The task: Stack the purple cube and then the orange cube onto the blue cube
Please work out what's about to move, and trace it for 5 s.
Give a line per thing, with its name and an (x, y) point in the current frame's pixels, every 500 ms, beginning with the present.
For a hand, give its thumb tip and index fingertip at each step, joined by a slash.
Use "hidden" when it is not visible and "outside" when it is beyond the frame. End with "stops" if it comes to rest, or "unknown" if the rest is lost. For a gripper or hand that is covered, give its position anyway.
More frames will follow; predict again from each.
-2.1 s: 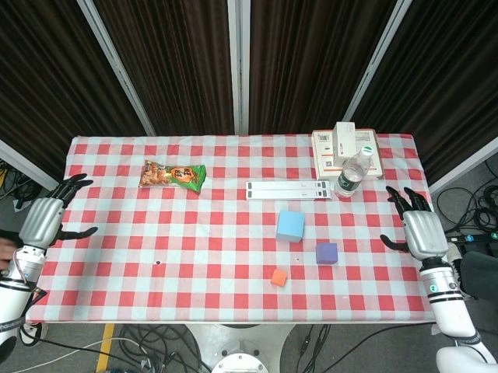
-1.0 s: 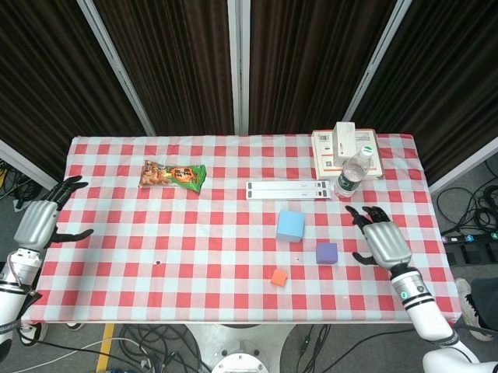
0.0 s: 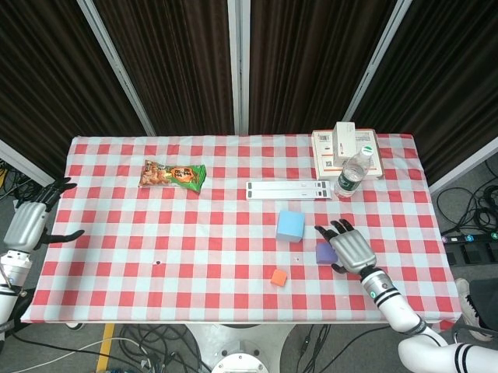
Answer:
purple cube: (327, 253) (327, 253) (323, 236) (310, 221) (298, 216) (297, 218) stops
left robot hand: (84, 231)/(76, 185) (82, 231)/(74, 184) (82, 230)/(74, 184) (81, 228)/(73, 182) (79, 227)/(70, 180) (77, 226)/(66, 179) (76, 225)/(65, 179) (76, 225)/(65, 179) (75, 225)/(64, 178) (72, 225)/(60, 179) (70, 225)/(56, 180)
right robot hand: (331, 264)/(314, 227) (327, 263)/(310, 226) (324, 246)/(308, 205) (310, 231)/(298, 188) (297, 226)/(287, 183) (296, 228)/(284, 186) (294, 231)/(281, 188) (292, 232)/(277, 186) (284, 241)/(264, 195) (285, 272)/(259, 240) (287, 283)/(258, 257)

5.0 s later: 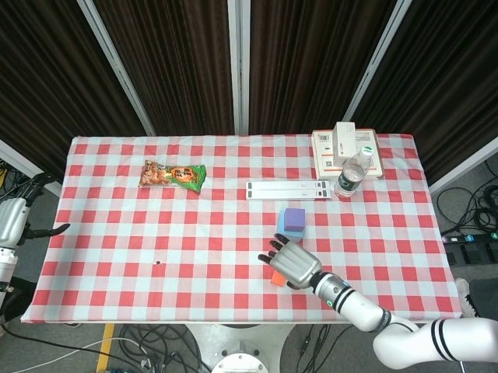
right robot hand: (287, 283)/(258, 256) (288, 281)/(256, 260) (286, 285)/(253, 268) (287, 284)/(253, 268) (285, 284)/(252, 269) (285, 284)/(251, 270) (280, 279)/(249, 264) (280, 277)/(248, 262) (283, 282)/(251, 268) stops

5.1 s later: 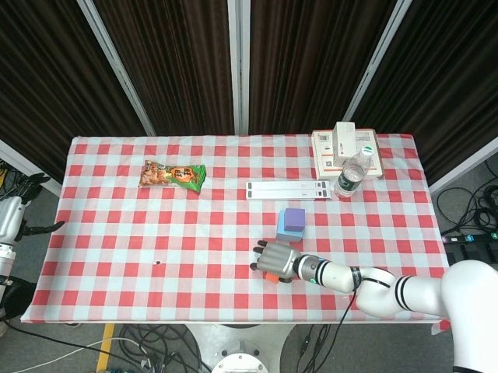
orange cube: (272, 274) (270, 271) (260, 237) (264, 216) hidden hidden hidden (300, 215) (296, 214) (292, 212) (291, 208)
left robot hand: (65, 221)/(51, 178) (65, 222)/(51, 178) (67, 223)/(54, 179) (70, 226)/(57, 180) (70, 228)/(58, 183) (70, 230)/(58, 184) (69, 231)/(59, 185) (69, 232)/(59, 186) (68, 232)/(58, 186) (68, 232)/(58, 186) (76, 228)/(66, 183)
right robot hand: (279, 279)/(251, 267) (276, 276)/(248, 263) (265, 243)/(239, 225) (278, 222)/(257, 197) (296, 223)/(279, 193) (301, 224)/(285, 197) (305, 223)/(290, 197) (305, 222)/(291, 195) (302, 222)/(286, 195) (297, 220)/(279, 194) (297, 215)/(276, 193)

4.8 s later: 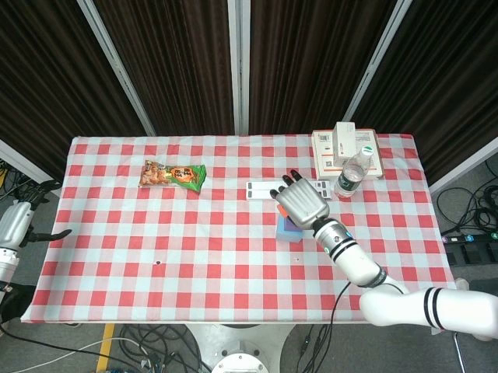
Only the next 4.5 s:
orange cube: (286, 208) (297, 207) (300, 204) (296, 211) (300, 212) (300, 216) (298, 216) (298, 215) (295, 212) (299, 214)
left robot hand: (72, 230)/(62, 185) (82, 224)/(72, 180) (85, 221)/(75, 177) (87, 220)/(77, 177) (92, 218)/(82, 175) stops
right robot hand: (293, 216)/(272, 192) (303, 213)/(282, 194) (307, 209)/(283, 194) (303, 215)/(277, 202) (307, 215)/(280, 204) (307, 220)/(279, 209) (306, 219)/(279, 209) (306, 220)/(277, 209) (300, 213)/(262, 197) (307, 203)/(268, 176)

